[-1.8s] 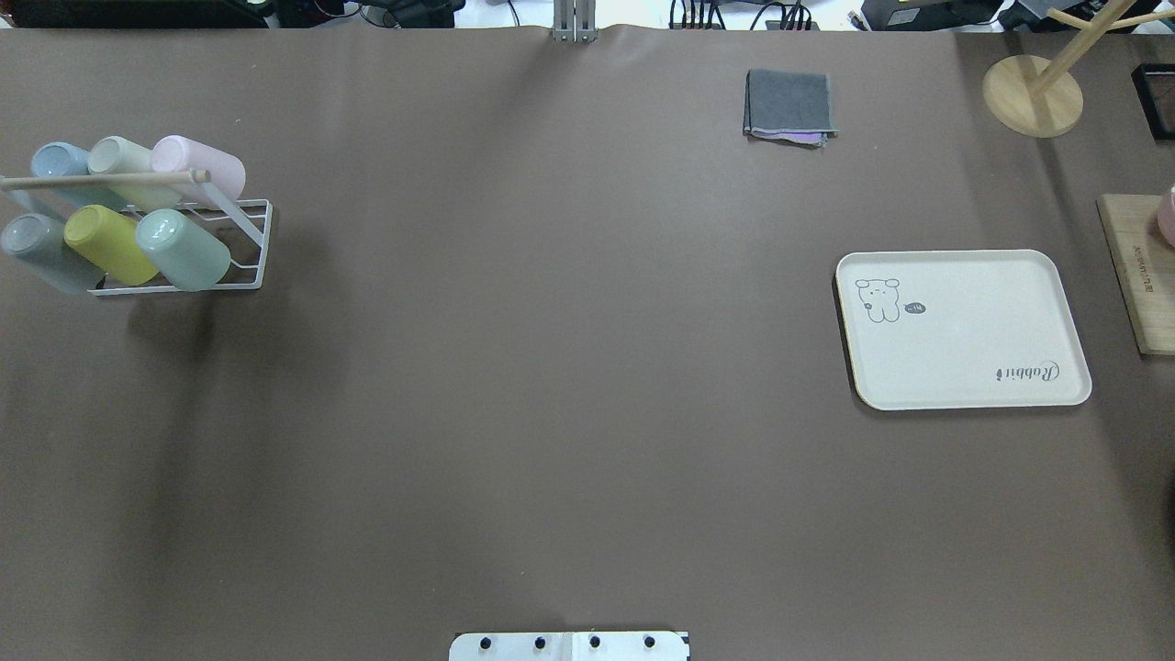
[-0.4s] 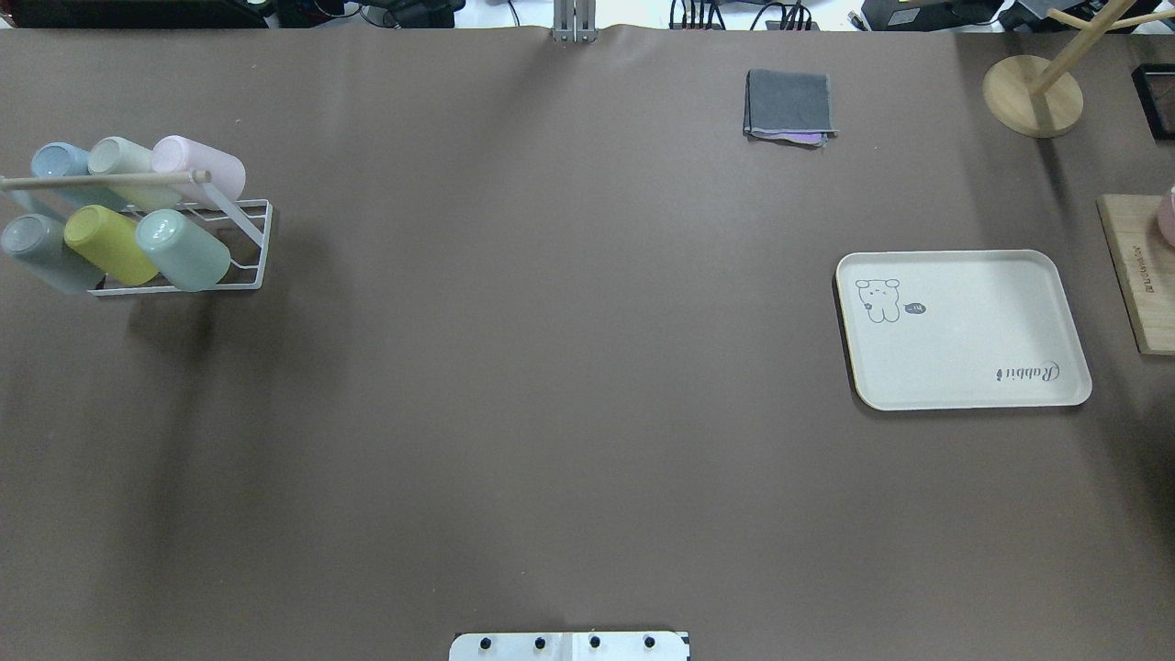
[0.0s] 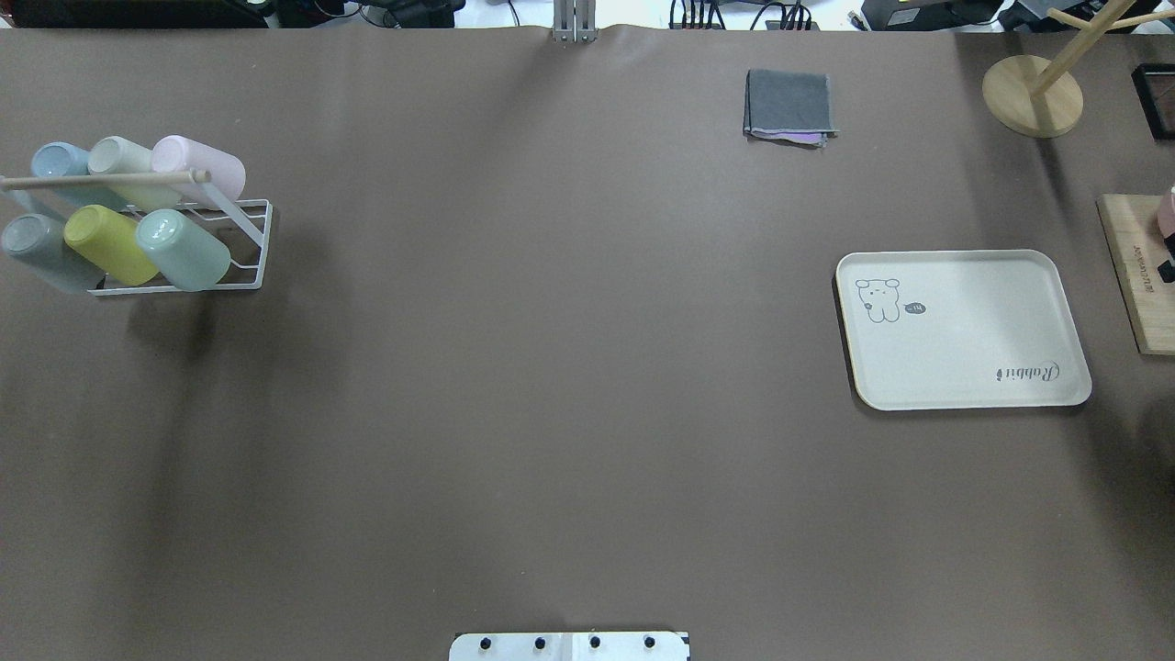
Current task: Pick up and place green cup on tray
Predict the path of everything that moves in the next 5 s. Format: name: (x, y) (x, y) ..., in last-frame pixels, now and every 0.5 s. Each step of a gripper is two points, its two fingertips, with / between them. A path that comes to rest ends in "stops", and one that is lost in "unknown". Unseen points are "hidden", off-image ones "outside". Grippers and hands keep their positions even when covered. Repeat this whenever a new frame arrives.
robot's right gripper: (1165, 278)/outside (1118, 288)/outside (1094, 297)/(1163, 298) (1078, 304)/(1147, 307) (1062, 310)/(1127, 314) (1051, 320)/(1108, 323) (1046, 326)/(1099, 329) (1048, 330)/(1096, 332) (1053, 331)/(1088, 333) (1059, 334)/(1087, 335) (1066, 335)/(1083, 336)

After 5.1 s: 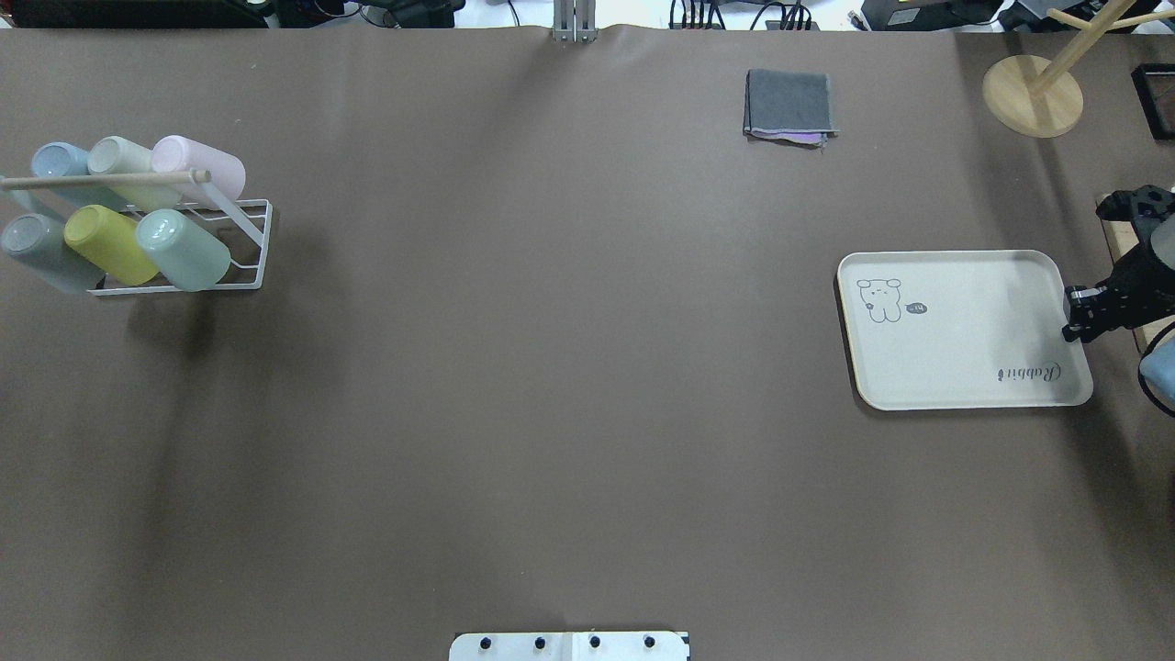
white rabbit tray: (964, 330) (968, 328) (966, 324) (965, 317) (963, 307) (953, 295) (947, 285) (946, 273) (945, 262) (887, 250) (812, 251)
robot's left gripper: outside outside outside outside outside outside outside outside outside outside (29, 236)/(8, 318)
robot's right gripper: (1067, 336)/(1083, 337) (1069, 338)/(1083, 338) (1072, 337)/(1076, 337) (1071, 330)/(1075, 331) (1075, 315)/(1079, 316) (1070, 299)/(1073, 300) (1069, 292)/(1073, 292) (1079, 286)/(1083, 287) (1068, 274)/(1072, 275) (1012, 261)/(1016, 262) (935, 260)/(938, 261)

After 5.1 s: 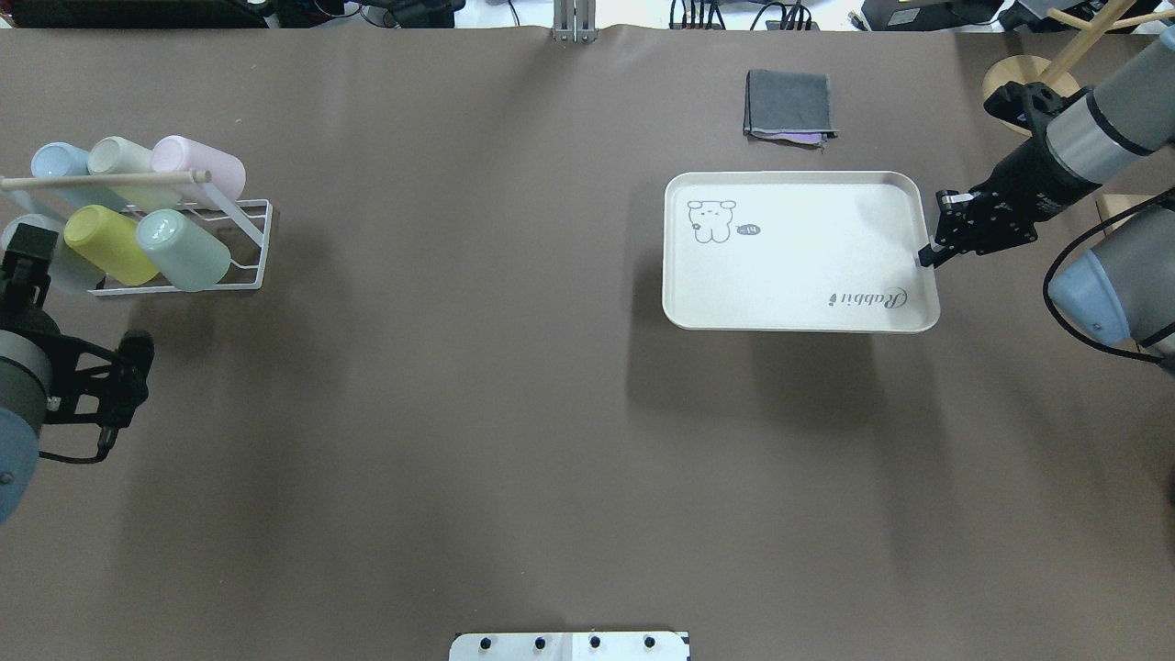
white rabbit tray: (799, 252) (724, 269) (643, 294) (580, 317) (546, 322) (524, 329) (509, 343) (506, 356) stops
robot's left gripper: (42, 248)/(14, 327) (122, 312)/(64, 367) (184, 312)/(114, 349) (191, 289)/(116, 319) (190, 288)/(114, 315) (200, 275)/(125, 303) (209, 254)/(136, 280) (212, 240)/(138, 267) (205, 238)/(131, 264) (211, 239)/(138, 265) (221, 238)/(152, 264)
robot's right gripper: (920, 262)/(924, 262) (849, 275)/(852, 276) (760, 296)/(764, 296) (698, 318)/(702, 318) (663, 333)/(667, 334) (641, 346)/(645, 347) (630, 358)/(634, 359) (626, 367)/(631, 368) (623, 352)/(655, 358) (651, 303)/(710, 315) (723, 253)/(782, 269)

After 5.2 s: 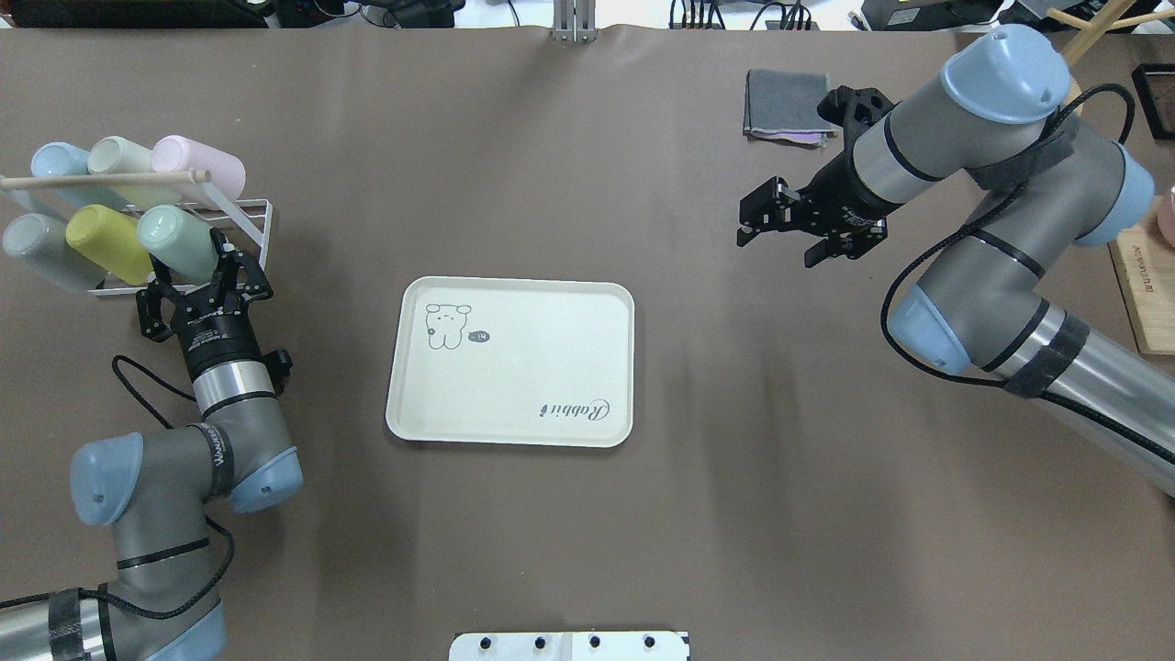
green cup: (180, 244) (175, 238) (164, 219) (153, 200) (189, 189) (293, 190) (400, 220) (491, 254) (517, 278) (531, 301) (537, 305)
robot's left gripper: (218, 237)/(157, 260) (210, 231)/(157, 251) (167, 214)/(112, 237) (168, 192)/(112, 216) (202, 175)/(165, 207) (297, 166)/(300, 214) (411, 198)/(441, 250) (484, 237)/(517, 280) (507, 276)/(538, 313) (519, 293)/(548, 328) (521, 295)/(551, 329)
robot's right gripper: (740, 242)/(802, 261) (797, 212)/(864, 230) (882, 204)/(954, 204) (964, 234)/(1033, 220) (1018, 268)/(1087, 252) (1086, 299)/(1155, 285) (1159, 320)/outside outside outside outside outside

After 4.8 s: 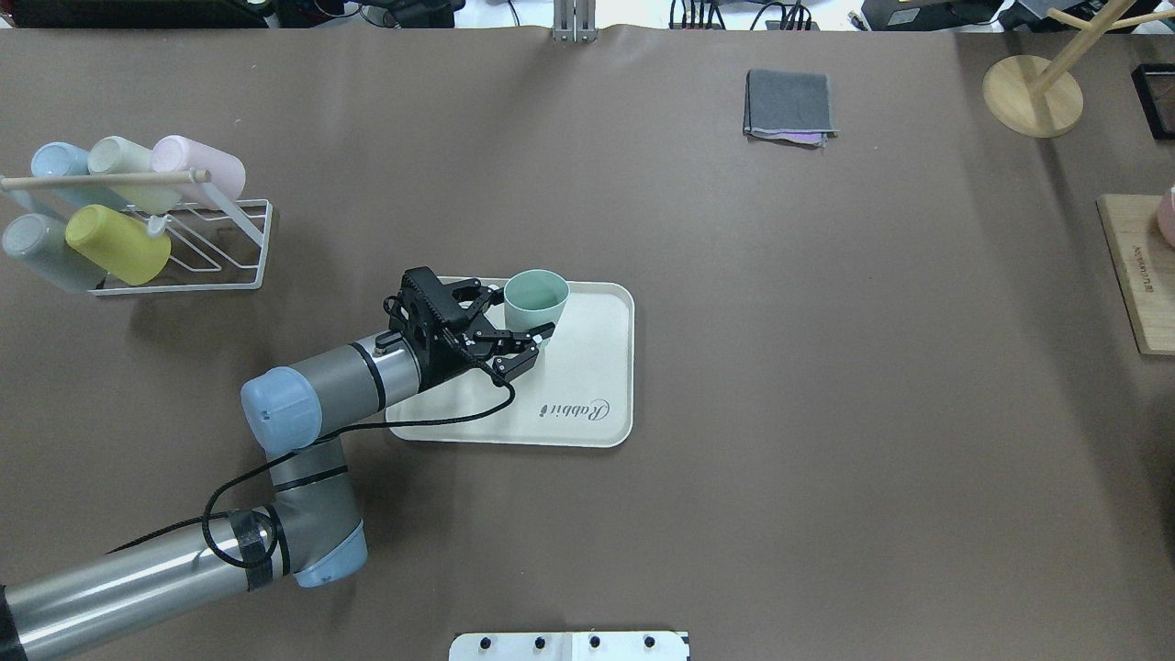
robot's left gripper: (519, 295)/(549, 329) (524, 293)/(554, 328) (516, 292)/(550, 333) (508, 293)/(547, 341) (499, 215)/(547, 267) (316, 24)/(388, 70) (4, 11)/(92, 43) outside outside stops

